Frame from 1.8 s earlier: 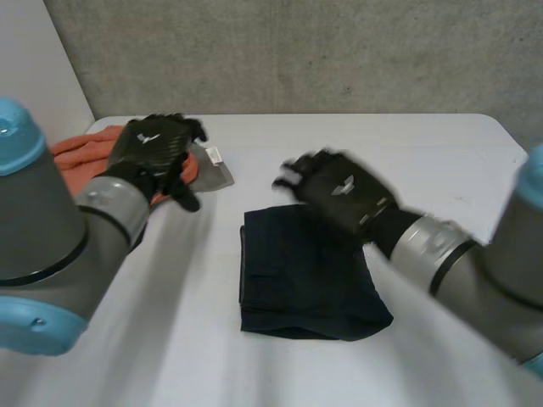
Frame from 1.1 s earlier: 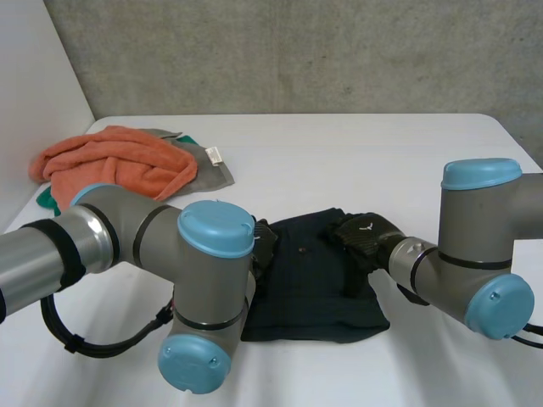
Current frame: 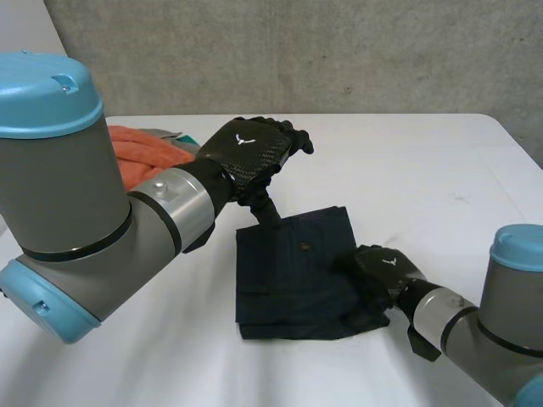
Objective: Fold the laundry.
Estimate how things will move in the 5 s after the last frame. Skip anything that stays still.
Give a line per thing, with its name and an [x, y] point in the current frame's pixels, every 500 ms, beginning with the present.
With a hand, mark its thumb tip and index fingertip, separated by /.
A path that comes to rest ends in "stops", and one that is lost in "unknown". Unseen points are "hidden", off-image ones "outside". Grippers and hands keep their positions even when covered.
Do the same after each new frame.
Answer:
dark folded shorts: [305, 276] [360, 222] [482, 174] [490, 178] [498, 182] stops
orange towel: [114, 180] [114, 180] [114, 180] [114, 180] [114, 180] [114, 180] [150, 172] [215, 196] [310, 273] [307, 269] [304, 258]
left robot hand: [275, 226]/[310, 151] [275, 224]/[309, 148] [278, 221]/[312, 150] [280, 225]/[313, 153] [282, 229]/[314, 157] [134, 181]/[156, 118] [168, 161]/[184, 117] [207, 173]/[225, 132] [187, 223]/[216, 154] [195, 200]/[218, 156] [197, 166]/[216, 137]
right robot hand: [348, 321]/[333, 267] [413, 208]/[395, 181] [530, 187]/[524, 165] outside outside [367, 242]/[329, 170] [389, 253]/[351, 184] [406, 274]/[366, 206] [408, 305]/[364, 237] [412, 286]/[377, 220] [406, 267]/[379, 203]

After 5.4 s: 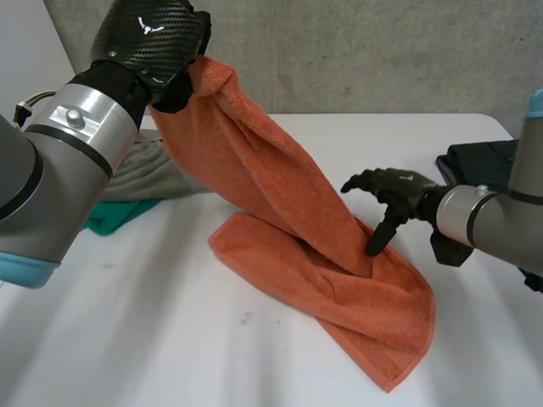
orange towel: [297, 231] [294, 201] [314, 213] [299, 243] [293, 256] [294, 259] [299, 245] [303, 231] [307, 218] [296, 225] [288, 232]
left robot hand: [179, 100]/[201, 59] [169, 92]/[186, 51] [180, 253]/[193, 222] [216, 252]/[233, 202] [230, 240]/[244, 196] [227, 220]/[235, 199] [214, 220]/[225, 192] [200, 219]/[215, 185] [186, 218]/[204, 178] [189, 247]/[208, 209] [188, 269]/[207, 234]
right robot hand: [372, 251]/[344, 190] [391, 188]/[382, 167] [408, 168]/[395, 148] [396, 180]/[380, 156] [390, 190]/[373, 165] [389, 198]/[372, 175] [396, 207]/[372, 169] [404, 216]/[372, 164] [411, 225]/[372, 159] [379, 226]/[346, 185] [370, 222]/[343, 201]

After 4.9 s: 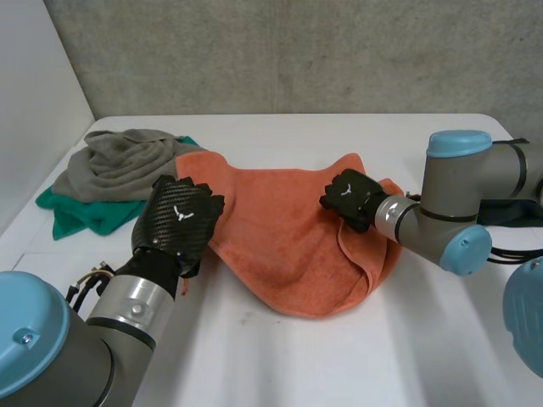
orange towel: [287, 231] [298, 232] [326, 220] [326, 245] [319, 183] [306, 115] [294, 209] [291, 216] [291, 222] stops
left robot hand: [192, 270]/[211, 233] [181, 270]/[196, 239] [194, 292]/[206, 262] [168, 242]/[184, 214] [157, 212]/[173, 188] outside [147, 258]/[165, 226] [131, 276]/[148, 241] [119, 284]/[137, 242] [119, 280]/[136, 239] [122, 273]/[135, 240]
right robot hand: [353, 226]/[325, 206] [442, 208]/[421, 184] [540, 198]/[533, 178] [526, 197]/[509, 178] [511, 211]/[487, 192] outside [484, 240]/[470, 218] [498, 254]/[487, 235] [494, 261]/[483, 244] [491, 268]/[480, 250] [490, 272]/[479, 254]

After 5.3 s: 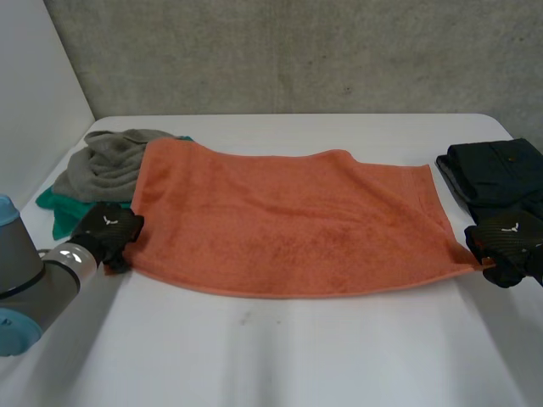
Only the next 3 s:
orange towel: [291, 223] [294, 242] [301, 245] [308, 245] [314, 243] [314, 242] [372, 253]
left robot hand: [125, 268]/[135, 240] [99, 288]/[118, 260] [111, 270]/[129, 241] [133, 242]/[147, 212] [148, 230]/[165, 176] [153, 246]/[170, 187] [152, 250]/[170, 191]
right robot hand: [489, 275]/[478, 257] [516, 299]/[501, 282] [507, 276]/[490, 257] [488, 241]/[471, 219] [481, 219]/[462, 170] [494, 283]/[470, 236] outside

